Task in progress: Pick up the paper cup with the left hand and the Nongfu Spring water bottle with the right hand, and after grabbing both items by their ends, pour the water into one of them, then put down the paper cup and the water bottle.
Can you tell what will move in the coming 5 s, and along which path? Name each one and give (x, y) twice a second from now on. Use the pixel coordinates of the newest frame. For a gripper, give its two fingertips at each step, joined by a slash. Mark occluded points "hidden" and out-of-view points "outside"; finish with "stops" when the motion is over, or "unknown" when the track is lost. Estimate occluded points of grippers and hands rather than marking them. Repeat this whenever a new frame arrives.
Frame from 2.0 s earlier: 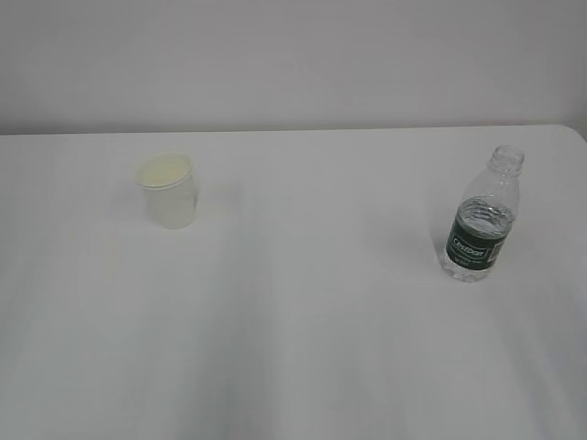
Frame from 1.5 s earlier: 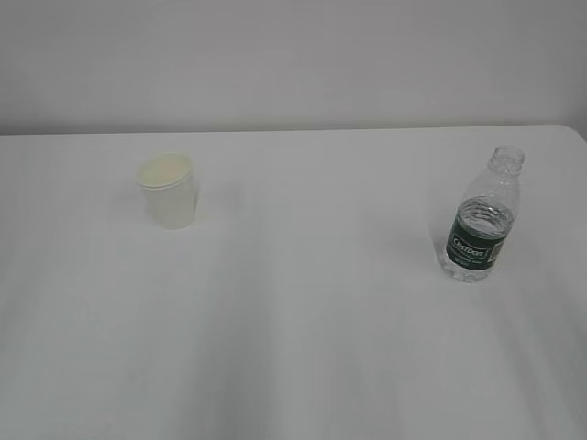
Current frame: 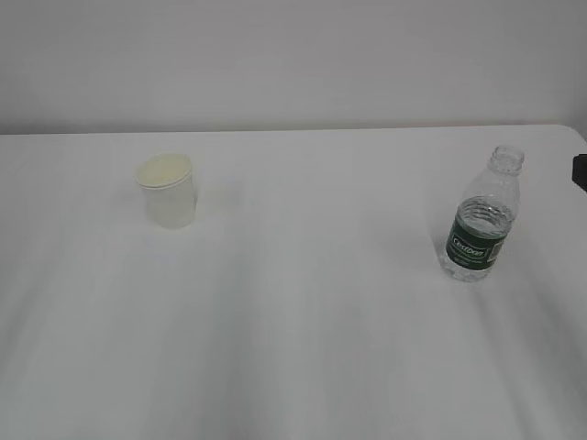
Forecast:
robot's left gripper: outside outside outside outside outside outside/(23, 307) (1, 322)/(37, 324) (2, 322)/(38, 324) (2, 321)/(38, 322) (3, 317)/(39, 318) (1, 295)/(51, 297)
robot's right gripper: (579, 168)/outside (569, 188)/outside (572, 233)/outside (557, 251)/outside (543, 266)/outside (548, 265)/outside (536, 279)/outside (514, 299)/(562, 290) (511, 291)/(559, 283) (515, 283)/(564, 279) (494, 269)/(541, 262)

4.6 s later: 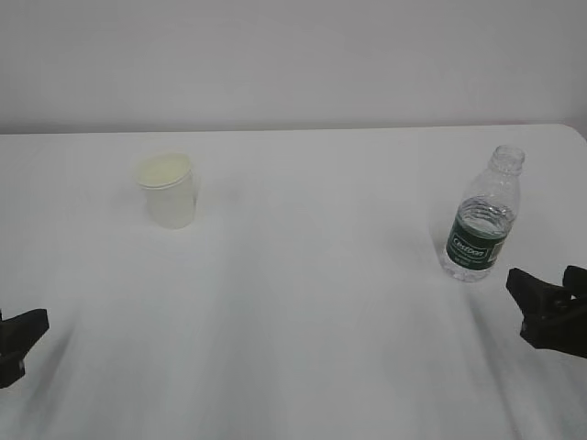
robot's left gripper: (3, 316)/(39, 318) (1, 293)/(52, 295) stops
robot's right gripper: (513, 282)/(563, 278) (493, 269)/(540, 262) (479, 262)/(525, 256) (467, 256)/(511, 250) (458, 254)/(504, 249) (454, 246)/(503, 241) (448, 239)/(495, 235) (445, 223)/(490, 218) (448, 223)/(485, 219) (438, 232)/(473, 225) (437, 232)/(472, 223)

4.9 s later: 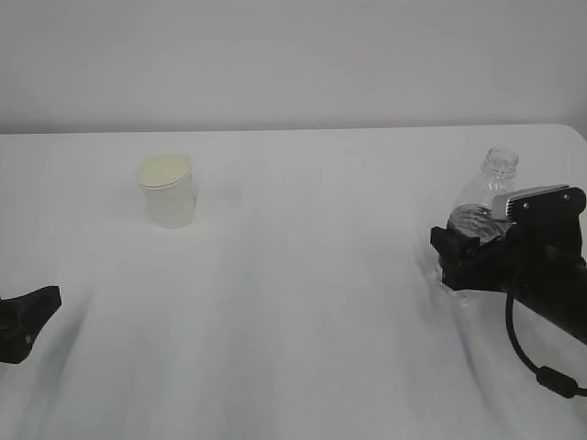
clear water bottle with green label: (475, 225) (482, 217) (489, 210) (496, 203) stops
robot's left gripper: (2, 292)/(51, 294) (5, 292)/(53, 294) (13, 293)/(61, 298) (31, 269)/(77, 279) (58, 237)/(101, 252) (77, 236)/(117, 250) (85, 225)/(124, 239) (91, 204)/(130, 218) (99, 222)/(136, 236) (108, 231)/(144, 244) (119, 218)/(153, 229)
robot's right gripper: (437, 237)/(471, 228) (444, 230)/(480, 218) (449, 222)/(487, 206) (450, 219)/(488, 203) stops

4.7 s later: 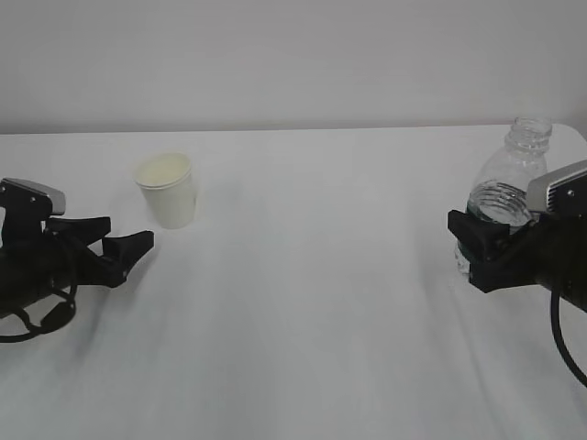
white paper cup: (168, 191) (168, 191) (168, 191) (168, 191) (168, 191) (172, 191) (174, 190) (170, 187) (158, 184) (149, 180) (149, 178)
robot's left gripper: (114, 227)/(148, 238) (133, 206)/(166, 219) (138, 198)/(172, 210) (140, 213)/(173, 224) (148, 203)/(180, 212) (167, 200)/(198, 210) (167, 204)/(199, 212) (165, 195)/(197, 203) (151, 191)/(183, 197) (144, 190)/(177, 195) (147, 176)/(179, 181)

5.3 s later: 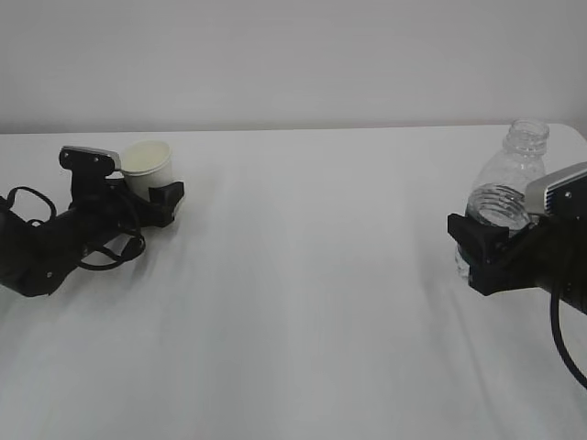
white paper cup: (150, 178) (149, 177) (155, 170) (157, 165) (158, 175) (173, 195) (197, 231) (251, 269) (299, 303) (322, 312) (333, 317)
clear water bottle with green label: (499, 203) (499, 204) (500, 204) (501, 204) (502, 204) (498, 211) (487, 218) (476, 227) (460, 240) (446, 225) (438, 213)
robot's left gripper: (149, 183)/(181, 189) (151, 182)/(180, 187) (156, 183)/(182, 188) (163, 169)/(188, 176) (166, 180)/(191, 189) (185, 196)/(205, 210) (212, 233)/(225, 252) (267, 270)/(276, 298) (317, 307)/(323, 345) (335, 309)/(343, 350) (350, 311)/(359, 354)
robot's right gripper: (453, 223)/(491, 208) (453, 224)/(491, 208) (453, 225)/(491, 209) (455, 224)/(493, 209) (456, 225)/(494, 210) (454, 232)/(491, 216) (443, 239)/(479, 221) (433, 248)/(466, 225) (416, 266)/(445, 236) (402, 246)/(427, 213) (395, 233)/(418, 197)

